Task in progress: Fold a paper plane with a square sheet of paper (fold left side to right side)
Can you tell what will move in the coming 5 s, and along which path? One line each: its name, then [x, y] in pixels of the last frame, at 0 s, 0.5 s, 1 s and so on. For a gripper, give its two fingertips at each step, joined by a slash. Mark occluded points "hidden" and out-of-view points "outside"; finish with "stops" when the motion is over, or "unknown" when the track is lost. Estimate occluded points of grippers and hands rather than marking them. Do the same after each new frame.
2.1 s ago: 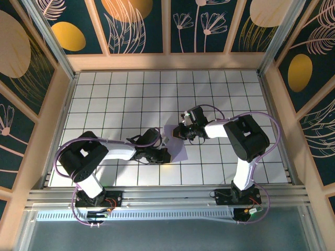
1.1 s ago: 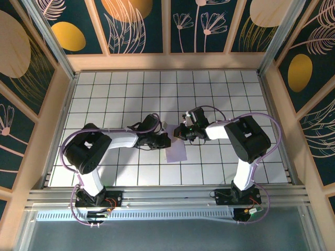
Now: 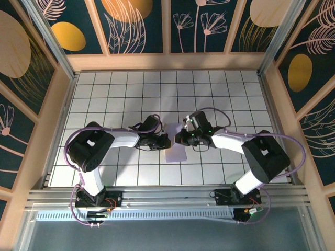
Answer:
robot's left gripper: [170, 147]/[170, 147] [170, 146]/[170, 146] [171, 142]/[171, 142] [169, 141]/[170, 141] [168, 141]/[168, 141] [162, 136]/[163, 136] [161, 132]/[161, 132] [170, 136]/[171, 136] [170, 135]/[170, 135] [166, 133]/[166, 133] [160, 127]/[160, 127]
robot's right gripper: [175, 141]/[175, 141] [177, 150]/[177, 150] stops

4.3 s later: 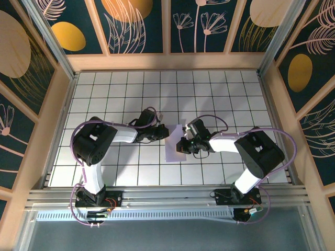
robot's left gripper: [168, 134]/[168, 134] [162, 128]/[162, 128] [163, 127]/[163, 127] [170, 129]/[170, 129] [169, 128]/[169, 128] [163, 120]/[163, 120] [164, 123]/[164, 123] [168, 137]/[168, 137] [169, 141]/[169, 141] stops
robot's right gripper: [177, 150]/[178, 150] [178, 150]/[178, 150] [177, 150]/[178, 150] [177, 150]/[178, 150] [178, 150]/[178, 150] [178, 149]/[178, 149] [178, 149]/[178, 149] [178, 149]/[178, 149] [177, 149]/[178, 149] [182, 140]/[187, 142] [186, 154]/[190, 157]

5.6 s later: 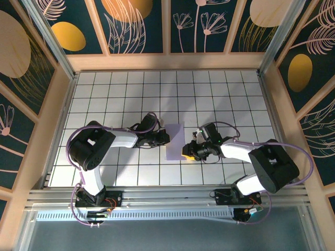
robot's left gripper: [169, 141]/[169, 141] [169, 141]/[169, 141] [169, 141]/[169, 141] [169, 141]/[169, 141] [169, 141]/[169, 141] [169, 141]/[169, 141] [167, 132]/[171, 132] [181, 148]/[189, 154] [179, 148]/[186, 154] [182, 151]/[183, 151] [182, 145]/[182, 145]
robot's right gripper: [182, 154]/[186, 156] [182, 155]/[187, 157] [182, 155]/[187, 157] [180, 153]/[184, 155] [181, 143]/[184, 146] [180, 140]/[182, 141] [182, 140]/[182, 140] [183, 136]/[183, 136] [183, 136]/[183, 136] [183, 130]/[185, 132] [195, 129]/[197, 131]

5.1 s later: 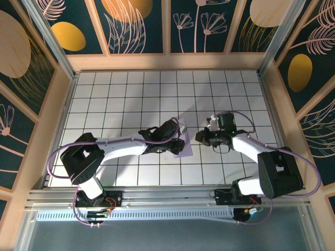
robot's left gripper: [182, 146]/[182, 146] [181, 148]/[182, 148] [181, 148]/[181, 148] [177, 149]/[177, 149] [175, 145]/[175, 145] [173, 144]/[173, 144] stops
robot's right gripper: [194, 139]/[195, 139] [187, 152]/[187, 152] stops

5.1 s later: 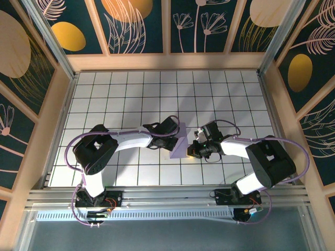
robot's left gripper: [171, 143]/[171, 143] [171, 143]/[171, 143] [171, 144]/[171, 144] [171, 144]/[171, 144] [171, 144]/[171, 144] [171, 144]/[171, 144] [168, 142]/[172, 143] [168, 143]/[170, 143] [174, 152]/[174, 152] stops
robot's right gripper: [187, 155]/[187, 155] [187, 155]/[187, 155] [187, 154]/[187, 154] [180, 143]/[180, 143] [178, 143]/[178, 143] [179, 145]/[179, 145] stops

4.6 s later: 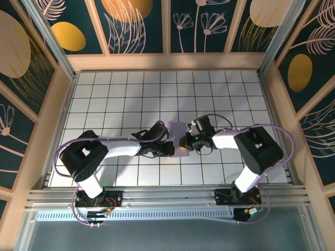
robot's left gripper: [173, 152]/[173, 152] [173, 154]/[173, 154] [172, 154]/[172, 154] [172, 154]/[172, 154] [172, 154]/[172, 154] [172, 154]/[172, 154] [172, 154]/[172, 154] [172, 154]/[172, 154] [172, 154]/[172, 154] [172, 153]/[172, 153] [177, 146]/[177, 146]
robot's right gripper: [179, 146]/[179, 146] [179, 146]/[179, 146] [179, 146]/[179, 146] [179, 146]/[179, 146] [179, 145]/[179, 145] [174, 147]/[174, 147] [176, 148]/[176, 148] [184, 140]/[184, 141] [190, 134]/[190, 134] [182, 142]/[182, 142] [182, 142]/[182, 142]

